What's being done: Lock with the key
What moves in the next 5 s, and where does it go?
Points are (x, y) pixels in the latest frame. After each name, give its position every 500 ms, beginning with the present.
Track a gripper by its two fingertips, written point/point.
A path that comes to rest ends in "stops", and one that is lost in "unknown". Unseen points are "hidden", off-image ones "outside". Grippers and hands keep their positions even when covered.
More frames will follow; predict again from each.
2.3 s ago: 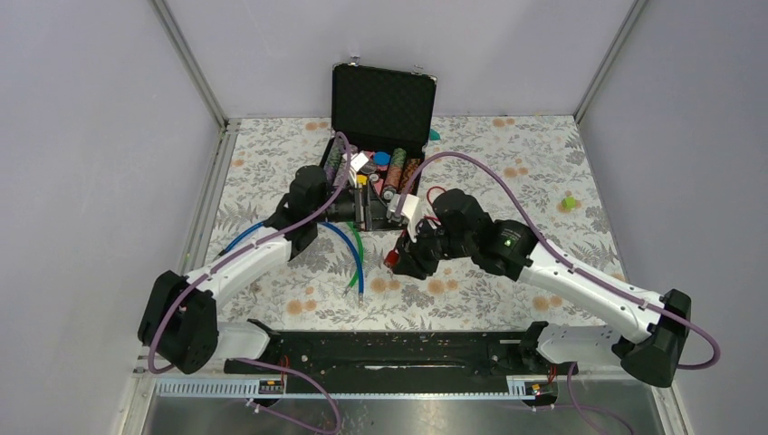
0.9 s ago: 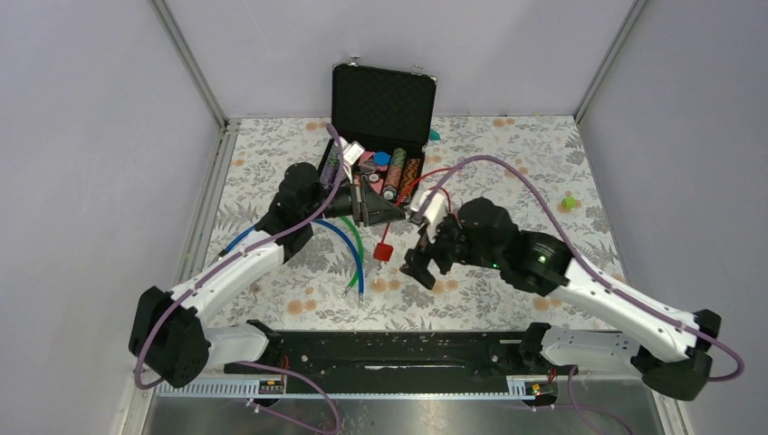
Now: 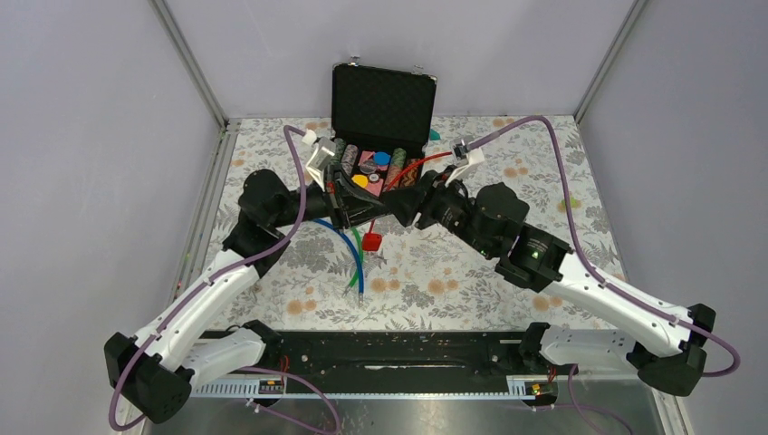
red cable padlock: (391, 201) (395, 196) (406, 187) (409, 186) (409, 185) (408, 183) (403, 179) (399, 187) (401, 205) (398, 211) (395, 211)
robot's left gripper: (392, 206)/(392, 206) (389, 202)/(392, 216) (385, 221)/(392, 240) (391, 228)/(396, 244) (397, 232)/(399, 241) (396, 232)/(397, 237) (387, 223)/(390, 228) (376, 222)/(379, 227) (378, 235)/(380, 240) stops
robot's right gripper: (381, 193)/(395, 189) (383, 185)/(383, 185) (394, 179)/(394, 179) (398, 180)/(398, 180) (399, 178)/(399, 178) (399, 178)/(399, 178) (393, 188)/(419, 184) (466, 186)/(497, 176) (451, 189)/(485, 167) (447, 196)/(465, 176) (440, 203)/(440, 203)

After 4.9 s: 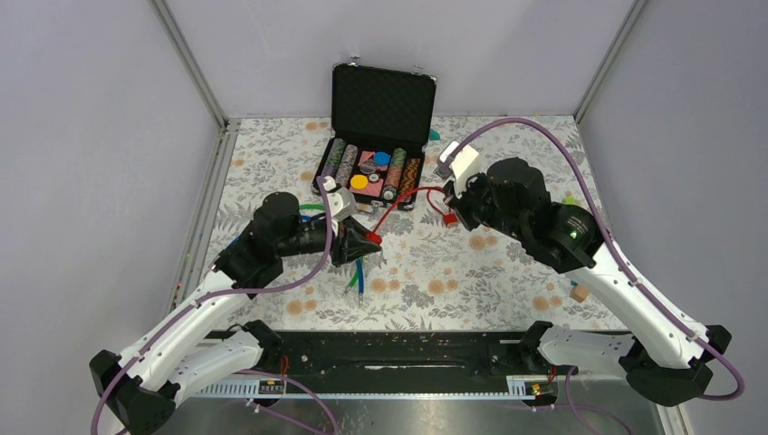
red cable padlock: (396, 211) (390, 208) (384, 209) (380, 211) (376, 213) (372, 215) (368, 215) (370, 192) (371, 167) (373, 168) (364, 174)
small silver keys: (382, 255) hidden hidden (383, 252) (382, 254) (380, 255) (378, 254) (377, 228) (385, 216) (389, 220) (381, 228)
robot's left gripper: (379, 239)/(381, 245) (390, 233)/(391, 239) (393, 232)/(394, 239) (391, 235)/(392, 241) (392, 231)/(392, 238) (391, 231)/(391, 237) (385, 231)/(386, 237) (384, 212)/(386, 217) (390, 194)/(392, 198) (395, 198)/(394, 203) (390, 204)/(387, 210)
robot's right gripper: (446, 198)/(446, 198) (403, 208)/(403, 208) (391, 201)/(391, 201) (384, 207)/(384, 207) (380, 211)/(380, 211) (376, 213)/(376, 213) (370, 216)/(370, 216) (376, 226)/(394, 209) (383, 248)/(399, 226) (383, 238)/(386, 218) (378, 234)/(375, 221)

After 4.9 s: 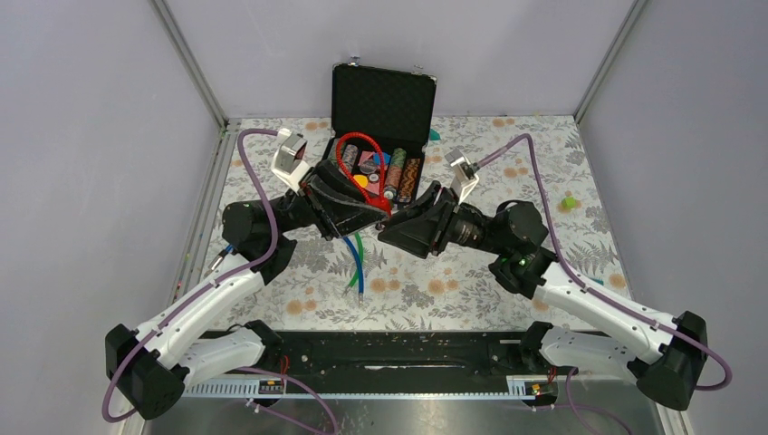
red cable padlock: (365, 174) (362, 175) (361, 175) (365, 161) (367, 161) (363, 162) (361, 160) (361, 160) (363, 163) (354, 158) (436, 212)
small silver keys: (382, 227) (381, 233) (379, 239) (384, 226) (387, 211) (388, 213) (389, 206) (390, 202) (390, 204) (384, 249) hidden
robot's left gripper: (391, 203)/(389, 209) (389, 204)/(386, 211) (388, 202)/(386, 209) (391, 190)/(391, 194) (390, 190)/(392, 192) (388, 191)/(390, 195) (389, 190)/(390, 195) (389, 191)/(390, 195) (389, 191)/(390, 196) (376, 178)/(378, 182) (442, 231)/(447, 232)
robot's right gripper: (378, 233)/(377, 223) (375, 228)/(372, 218) (373, 224)/(372, 222) (378, 210)/(378, 210) (387, 215)/(399, 205) (383, 225)/(391, 211) (372, 218)/(378, 208) (374, 211)/(375, 207) (376, 216)/(377, 213) (389, 245)/(390, 242) (467, 221)/(471, 221)

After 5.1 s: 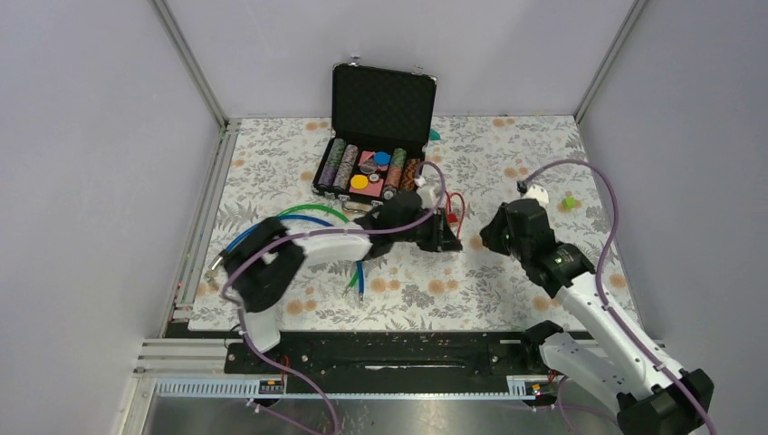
red cable padlock: (454, 224) (473, 232) (491, 239) (489, 236) hidden (488, 236) (488, 236) (488, 236) (488, 236) (488, 236) hidden
blue cable lock: (294, 244) (294, 244) (294, 244) (294, 244) (294, 244) (294, 244) (295, 244) (299, 244) (308, 229) (332, 196) (348, 208)
robot's left gripper: (456, 244)/(461, 244) (491, 245)/(498, 245) (478, 245)/(505, 243) (431, 235)/(462, 238) (359, 231)/(393, 232) (283, 233)/(318, 229) (271, 240)/(307, 237) (265, 239)/(301, 237) (266, 234)/(302, 231) (274, 219)/(314, 214) (277, 202)/(315, 195)
robot's right gripper: (482, 231)/(487, 233) (508, 255)/(512, 258) (510, 260)/(514, 263) (499, 241)/(519, 258) (433, 238)/(452, 243) (339, 235)/(353, 231) (342, 246)/(356, 241) (353, 248)/(353, 248) (364, 229)/(364, 229) (365, 182)/(365, 182) (374, 194)/(374, 194)

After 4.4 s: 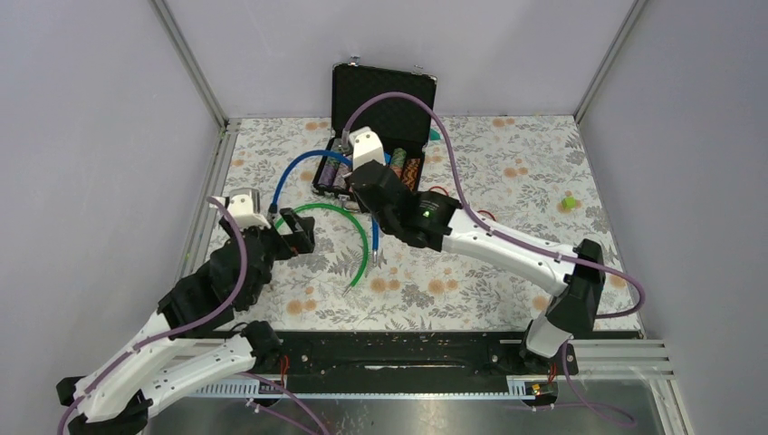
blue cable lock: (328, 192) (344, 205) (353, 215) (358, 219) (367, 214) (379, 214) (386, 226) (386, 231) (386, 228) (396, 221) (408, 215)
robot's left gripper: (273, 222)/(312, 217) (276, 206)/(314, 198) (286, 186)/(324, 187) (311, 195)/(317, 196) (314, 187)/(318, 188) (340, 199)/(343, 202) (344, 199)/(347, 202) (344, 197)/(347, 200) (339, 192)/(354, 207) (330, 182)/(354, 206) (341, 187)/(353, 197)
robot's right gripper: (364, 181)/(364, 181) (373, 192)/(373, 192) (375, 200)/(375, 200) (377, 201)/(377, 201) (390, 203)/(390, 203) (419, 196)/(419, 196) (400, 213)/(430, 188) (369, 209)/(390, 182) (372, 203)/(374, 202) (407, 189)/(409, 187) (415, 185)/(417, 183)

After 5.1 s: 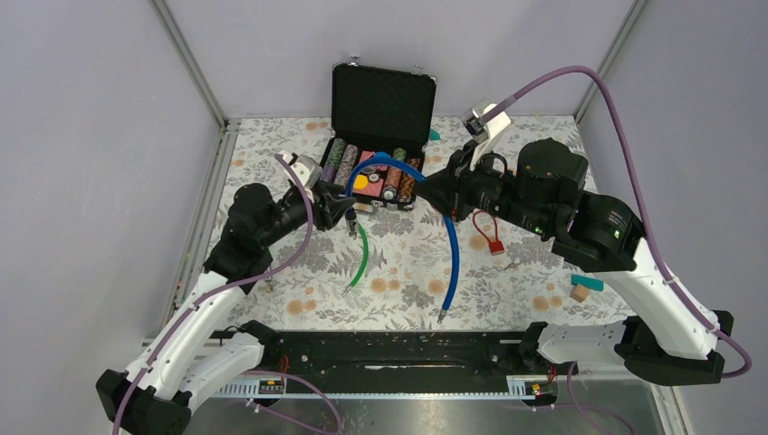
blue cable lock: (410, 214) (408, 215) (408, 215) (407, 218) (363, 188) (376, 179) (359, 191) (341, 189) (339, 184) (341, 181) (347, 178)
robot's left gripper: (344, 188)/(355, 197) (349, 190)/(357, 197) (354, 191)/(359, 196) (351, 189)/(354, 191) (328, 169)/(331, 171) (320, 166)/(323, 167) (308, 156)/(311, 157) (300, 151)/(303, 151) stops
robot's right gripper: (416, 184)/(418, 183) (415, 185)/(417, 183) (415, 185)/(417, 183) (416, 192)/(419, 190) (419, 237)/(445, 212) (414, 266)/(437, 241) (415, 251)/(437, 233) (406, 274)/(423, 249) (397, 280)/(408, 250) (385, 264)/(396, 244) (384, 253)/(384, 252)

